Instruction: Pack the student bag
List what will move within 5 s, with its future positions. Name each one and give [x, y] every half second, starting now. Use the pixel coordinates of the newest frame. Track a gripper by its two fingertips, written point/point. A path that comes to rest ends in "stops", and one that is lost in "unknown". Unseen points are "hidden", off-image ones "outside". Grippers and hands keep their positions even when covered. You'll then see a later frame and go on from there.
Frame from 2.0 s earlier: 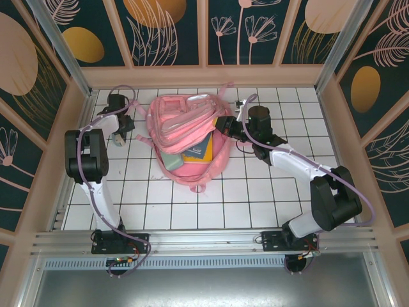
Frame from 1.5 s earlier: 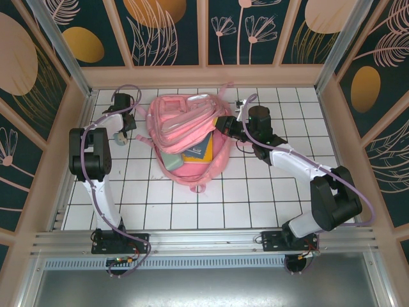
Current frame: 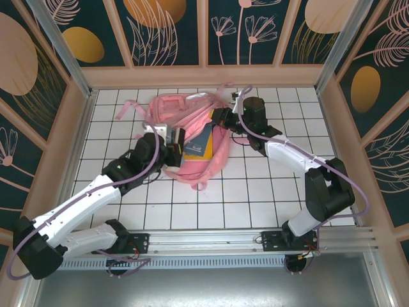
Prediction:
pink backpack: [189, 137] [189, 136] [190, 137] [192, 136] [194, 135] stops
robot's left gripper: [176, 146]/[177, 146] [198, 162]/[199, 162] [193, 143]/[194, 143] [190, 133]/[192, 133] [183, 136]/[199, 135] [178, 151]/[192, 149] [192, 148]/[206, 146] [204, 134]/[216, 137] [199, 142]/[209, 146] [209, 150]/[218, 155] [209, 152]/[218, 159]
robot's right gripper: [211, 113]/[211, 113] [211, 113]/[211, 113] [211, 122]/[211, 122] [213, 123]/[213, 123] [214, 123]/[214, 123] [215, 133]/[219, 135] [233, 144]/[243, 146] [244, 146]/[253, 148] [242, 152]/[251, 154] [241, 149]/[250, 151] [241, 148]/[250, 150]

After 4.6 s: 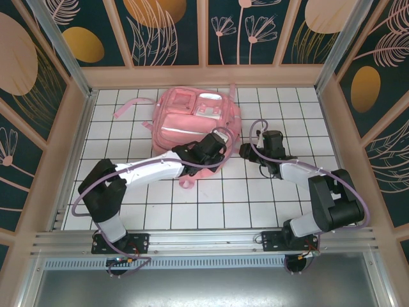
robot's left gripper: [210, 151]/[218, 156] [209, 153]/[216, 159] [207, 146]/[208, 146] [203, 143]/[203, 144] [203, 143]/[203, 144] [203, 143]/[203, 144] [203, 144]/[203, 144] [203, 144]/[204, 145] [207, 145]/[207, 145] [207, 146]/[208, 146] [205, 145]/[209, 148]
robot's right gripper: [242, 149]/[250, 151] [241, 148]/[250, 150] [238, 143]/[243, 144] [232, 145]/[238, 145] [232, 141]/[236, 141] [231, 139]/[235, 140] [228, 138]/[233, 138] [230, 138]/[230, 138] [230, 144]/[230, 144] [226, 150]/[226, 150] [216, 158]/[220, 157]

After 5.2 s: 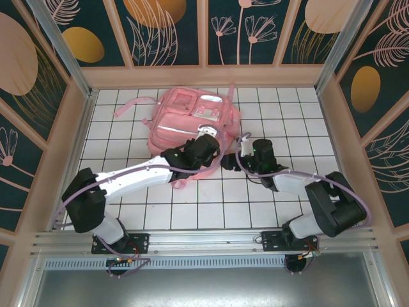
robot's left gripper: [200, 143]/[208, 147] [208, 158]/[214, 159] [225, 163]/[231, 164] [222, 160]/[228, 160] [224, 158]/[224, 157] [211, 158]/[212, 158] [217, 161]/[219, 161] [219, 158]/[228, 157] [213, 157]/[220, 156] [213, 156]/[215, 156] [213, 156]/[215, 156]
robot's right gripper: [219, 157]/[226, 156] [233, 145]/[247, 146] [239, 141]/[253, 144] [243, 139]/[257, 143] [244, 141]/[259, 145] [246, 142]/[257, 148] [241, 139]/[251, 147] [244, 138]/[253, 146] [245, 137]/[253, 144] [244, 138]/[252, 145] [225, 145]/[232, 150]

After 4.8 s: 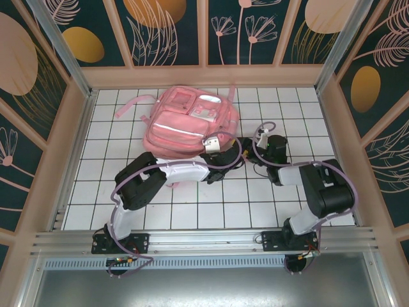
pink backpack: [190, 131] [190, 131] [192, 131] [196, 132] [199, 132] [199, 131] stops
robot's left gripper: [212, 156]/[213, 156] [215, 157]/[216, 157] [212, 159]/[214, 159] [199, 166]/[200, 166] [187, 167]/[188, 167] [187, 168]/[188, 168] [186, 161]/[190, 160] [180, 160]/[188, 157] [183, 159]/[189, 156] [186, 148]/[186, 148] [188, 147]/[189, 147]
robot's right gripper: [233, 141]/[240, 147] [222, 144]/[227, 149] [228, 143]/[228, 143] [234, 141]/[234, 141] [238, 137]/[241, 140] [224, 147]/[229, 149] [214, 166]/[220, 165] [208, 165]/[216, 163] [209, 167]/[210, 166] [213, 160]/[213, 160] [215, 160]/[215, 160]

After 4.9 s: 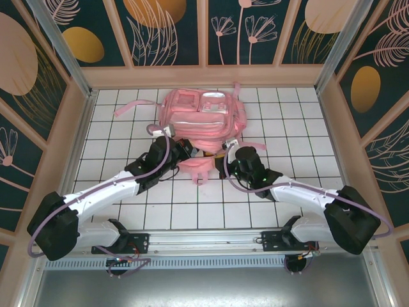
robot's left gripper: [189, 142]/[190, 142] [189, 157]/[190, 157] [189, 161]/[192, 160] [185, 170]/[191, 169] [195, 176]/[201, 176] [197, 174]/[200, 175] [198, 173]/[198, 173] [187, 174]/[188, 174] [204, 167]/[210, 167] [211, 167]/[216, 168] [212, 167]/[214, 167]
robot's right gripper: [215, 158]/[216, 158] [212, 168]/[212, 168] [198, 172]/[198, 172] [209, 163]/[218, 160] [213, 163]/[222, 162] [213, 164]/[222, 164] [213, 157]/[216, 158] [227, 150]/[227, 151] stops

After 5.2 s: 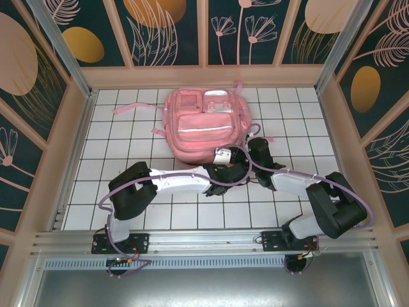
robot's left gripper: [213, 167]/[214, 167] [207, 167]/[208, 167] [190, 167]/[196, 167] [211, 168]/[214, 169] [208, 165]/[214, 166] [204, 163]/[210, 164] [202, 161]/[209, 163] [205, 160]/[207, 161] [191, 157]/[191, 157] [185, 156]/[188, 156] [191, 160]/[193, 160]
robot's right gripper: [228, 151]/[229, 151] [226, 152]/[226, 152] [228, 152]/[228, 152] [228, 152]/[228, 152] [228, 152]/[228, 152] [228, 152]/[228, 152] [228, 152]/[228, 152] [228, 151]/[228, 151] [228, 151]/[228, 151] [219, 162]/[223, 162] [211, 168]/[214, 169]

